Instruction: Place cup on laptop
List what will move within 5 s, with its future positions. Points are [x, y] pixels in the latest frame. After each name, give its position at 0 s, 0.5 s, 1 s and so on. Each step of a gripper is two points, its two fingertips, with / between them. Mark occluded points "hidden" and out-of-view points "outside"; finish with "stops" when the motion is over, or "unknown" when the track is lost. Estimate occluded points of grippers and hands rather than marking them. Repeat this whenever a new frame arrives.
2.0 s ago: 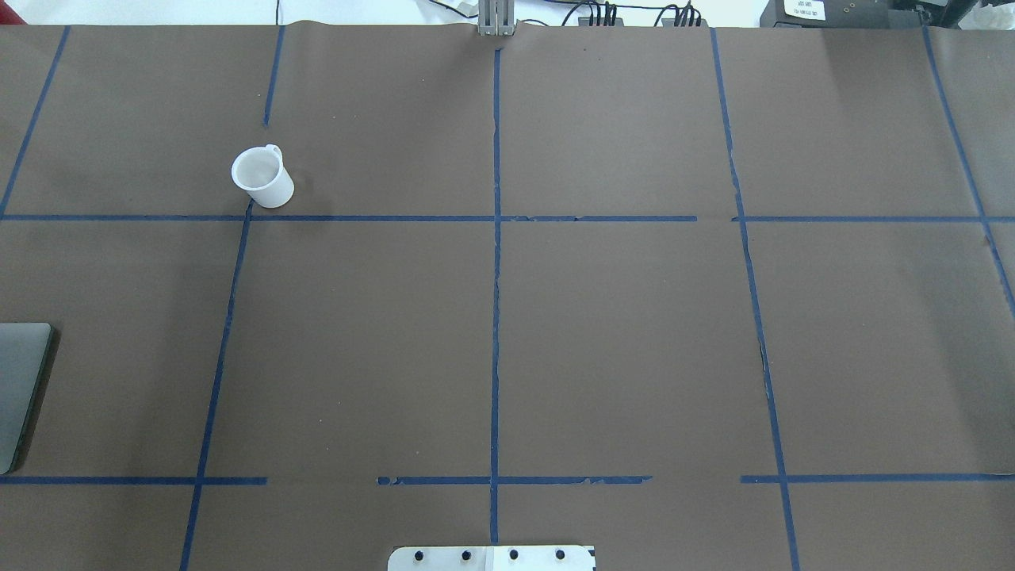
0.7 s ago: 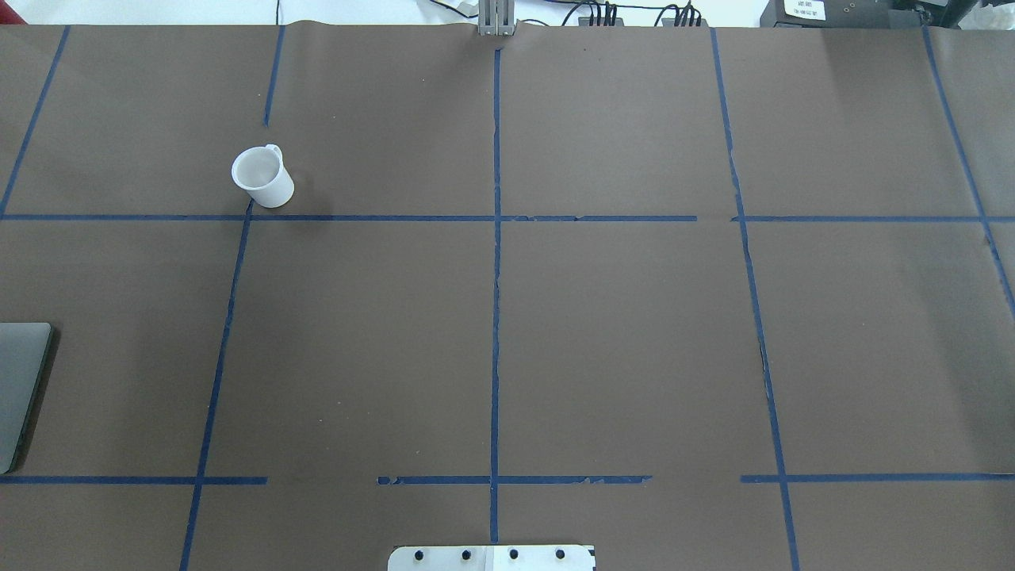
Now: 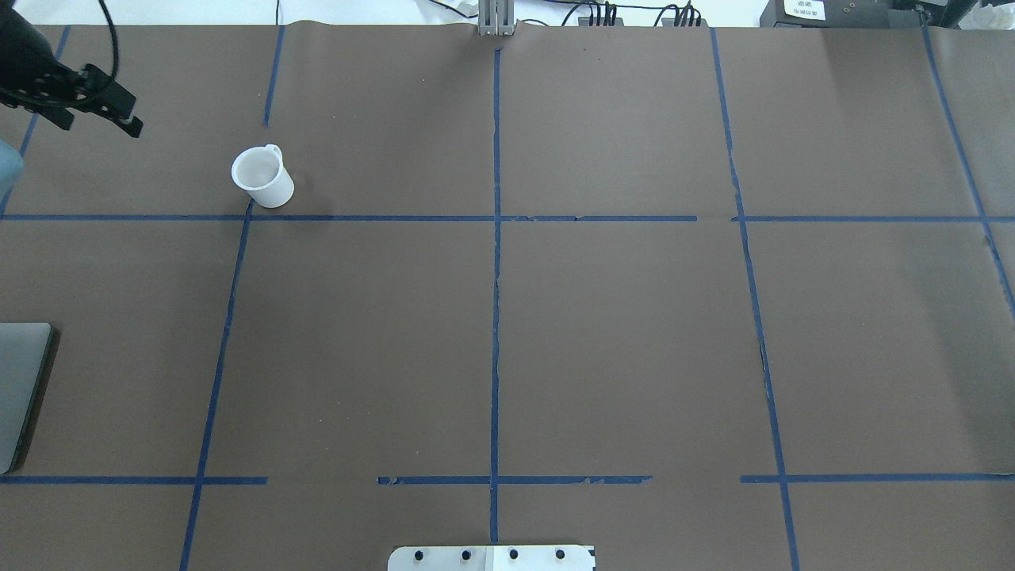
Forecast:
white cup: [263, 176] [263, 176] [263, 176] [263, 176] [263, 176] [262, 174] [246, 147] [152, 143] [57, 163] hidden hidden
black robot gripper: [67, 125]/[136, 133] [174, 140]/[241, 143] [204, 138]/[268, 141] [227, 135]/[287, 136] [243, 151]/[294, 155] [250, 153]/[289, 156] [246, 124]/[263, 125] [155, 116]/[174, 119] [63, 135]/[84, 138] outside outside

